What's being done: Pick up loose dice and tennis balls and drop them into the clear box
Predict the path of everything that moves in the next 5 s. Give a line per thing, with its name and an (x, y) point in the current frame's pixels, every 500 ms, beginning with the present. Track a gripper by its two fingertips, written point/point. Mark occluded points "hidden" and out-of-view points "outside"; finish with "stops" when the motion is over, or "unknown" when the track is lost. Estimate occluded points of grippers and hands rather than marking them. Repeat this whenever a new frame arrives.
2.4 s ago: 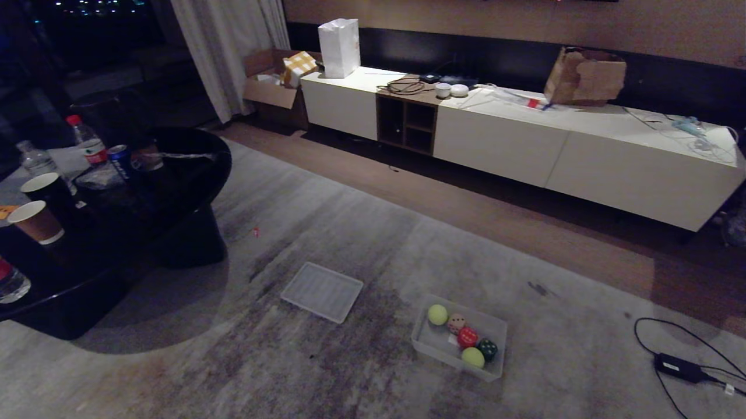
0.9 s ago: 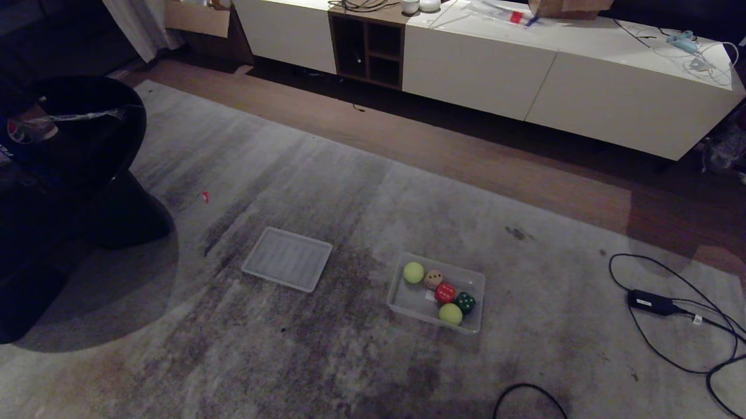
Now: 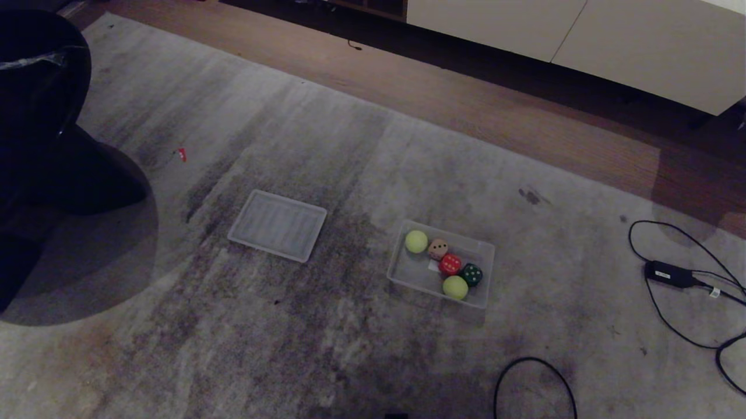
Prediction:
yellow die: hidden hidden hidden hidden hidden hidden hidden hidden hidden (614, 255) (563, 216)
right gripper: outside outside outside outside outside outside outside outside outside (591, 243)/(600, 261) (541, 204)/(552, 221)

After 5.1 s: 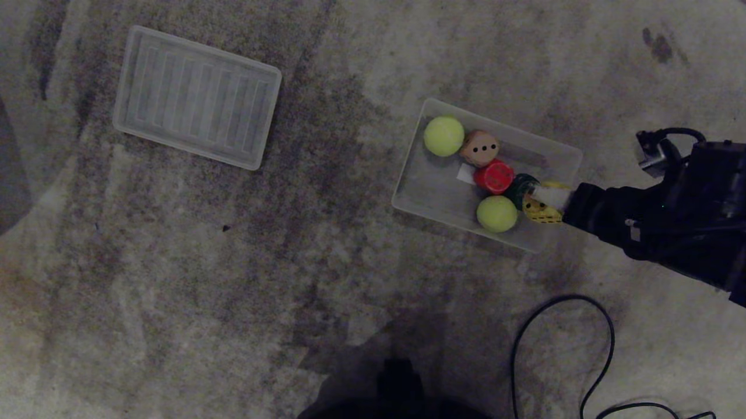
yellow die: (545, 203) (541, 206) (541, 205) (540, 207) (540, 207) (539, 207) (539, 207) (539, 207) (535, 198) (532, 193) (532, 191)
right gripper: (525, 191)/(536, 207) (543, 182)/(555, 202) (544, 177)/(556, 200) (531, 185)/(556, 214) (522, 215)/(555, 242) (533, 179)/(556, 214) (533, 183)/(557, 223) (527, 189)/(552, 231) (526, 164)/(546, 214) (527, 151)/(545, 206) (530, 151)/(546, 206)

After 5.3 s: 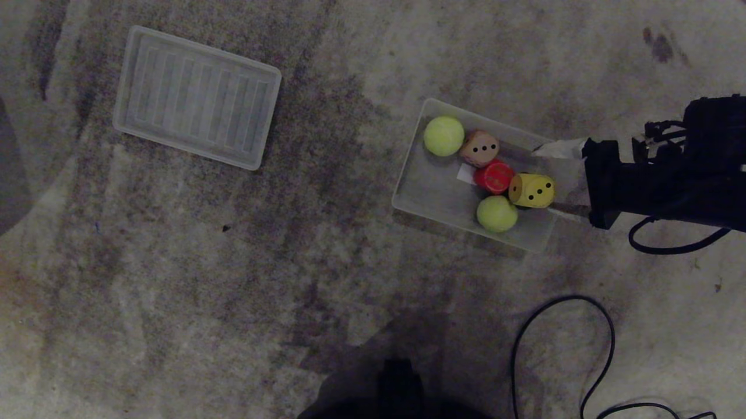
yellow die: (532, 191) (523, 174) (514, 157) (514, 157) (514, 157) (514, 157) (514, 157) (514, 157) (511, 160) (501, 172) (490, 184)
right gripper: (532, 151)/(547, 206) (531, 127)/(540, 186) (530, 104)/(533, 166) outside outside outside outside outside outside outside outside

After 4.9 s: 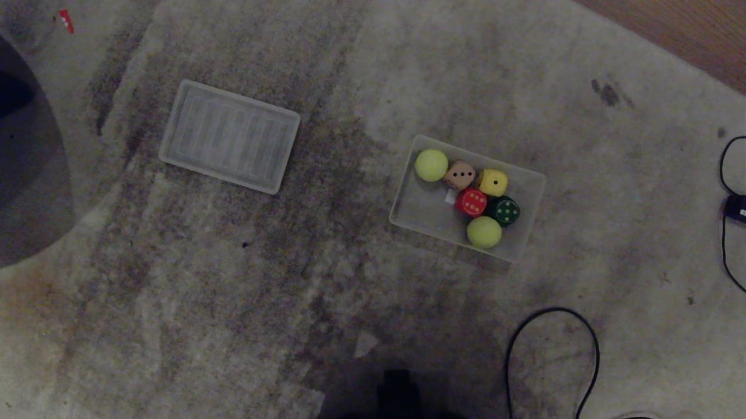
yellow die: (492, 182) (481, 199) (472, 214) (466, 230) (461, 246) (457, 262) (454, 274) (463, 286) (520, 308) (580, 342) (610, 371)

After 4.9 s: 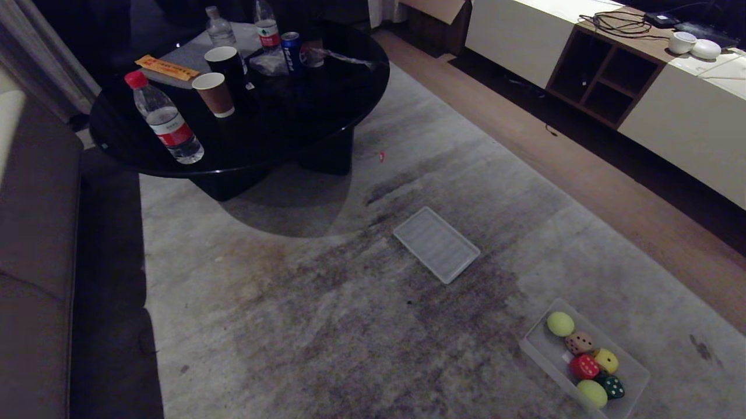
yellow die: (605, 361) (621, 396) (630, 415) (631, 410) (633, 399) (638, 387) (645, 375) (653, 366) (662, 356) (674, 348) (682, 343)

